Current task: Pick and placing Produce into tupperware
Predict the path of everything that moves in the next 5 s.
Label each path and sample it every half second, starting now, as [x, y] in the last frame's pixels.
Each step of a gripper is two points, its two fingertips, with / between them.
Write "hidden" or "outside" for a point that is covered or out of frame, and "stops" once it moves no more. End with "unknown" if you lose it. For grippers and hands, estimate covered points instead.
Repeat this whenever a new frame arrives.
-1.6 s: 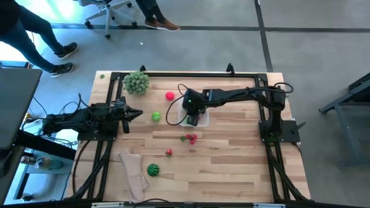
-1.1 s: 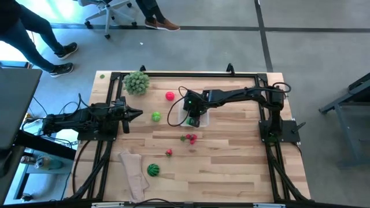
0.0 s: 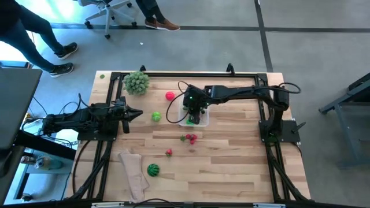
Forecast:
small red strawberry: [193, 142] [193, 142] [193, 142] [189, 142] [183, 142] stops
robot's right gripper: [188, 113]/[188, 110] [193, 122]/[193, 118] [196, 145]/[196, 140] [193, 146]/[193, 142] [191, 146]/[191, 142] [191, 143]/[190, 139] [196, 143]/[196, 137] [197, 137]/[198, 130] [194, 137]/[194, 130] stops

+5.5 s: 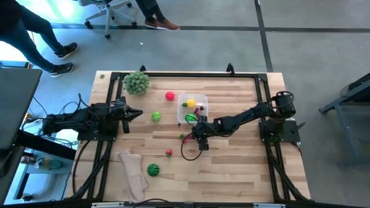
red toy strawberry: hidden hidden hidden hidden hidden hidden hidden [192, 129] [193, 111] [194, 100] [195, 108]
robot's right gripper: [193, 138]/[193, 132] [193, 138]/[193, 133] [193, 138]/[193, 133] [194, 138]/[194, 133] [194, 139]/[194, 134] [195, 142]/[195, 137] [198, 151]/[198, 146] [193, 140]/[193, 134] [189, 104]/[190, 99] [195, 103]/[197, 98] [194, 112]/[196, 107]

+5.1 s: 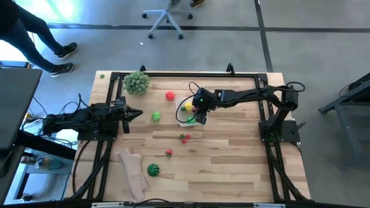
robot's right gripper: [194, 112]/[196, 108] [195, 113]/[196, 109] [195, 114]/[196, 109] [195, 114]/[196, 108] [200, 111]/[202, 105] [214, 134]/[216, 128] [206, 143]/[208, 137] [189, 144]/[190, 138] [188, 142]/[191, 137] [186, 147]/[188, 141] [185, 149]/[187, 143]

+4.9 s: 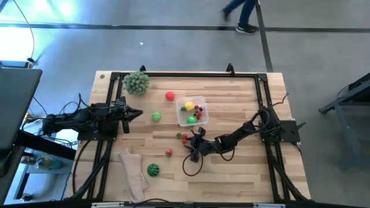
small red strawberry: [184, 141] [184, 141] [184, 141] [184, 140] [184, 140] [184, 140] [184, 141] [186, 145] [187, 129] [189, 114] [190, 101]
robot's right gripper: [185, 149]/[187, 143] [183, 147]/[184, 141] [180, 142]/[182, 136] [181, 143]/[183, 137] [183, 144]/[184, 139] [183, 144]/[184, 141] [183, 145]/[184, 141] [183, 146]/[184, 143] [184, 136]/[184, 132] [190, 99]/[191, 95] [187, 105]/[188, 102]

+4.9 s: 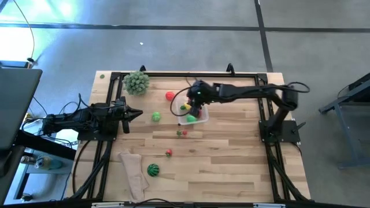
small red strawberry: [190, 101] hidden hidden hidden hidden hidden [190, 112] [190, 112] [189, 111] stops
robot's right gripper: [188, 103]/[189, 100] [188, 112]/[189, 109] [188, 113]/[189, 110] [187, 113]/[188, 110] [187, 114]/[188, 109] [191, 110]/[192, 105] [197, 114]/[198, 108] [207, 140]/[208, 135] [195, 142]/[196, 137] [191, 139]/[192, 134] [190, 138]/[191, 133]

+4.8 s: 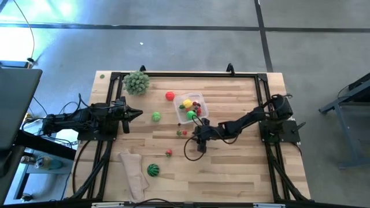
robot's right gripper: [191, 139]/[192, 134] [190, 134]/[191, 130] [190, 140]/[191, 135] [193, 138]/[195, 133] [188, 135]/[190, 131] [183, 136]/[185, 130] [182, 136]/[184, 131] [183, 136]/[184, 132] stops

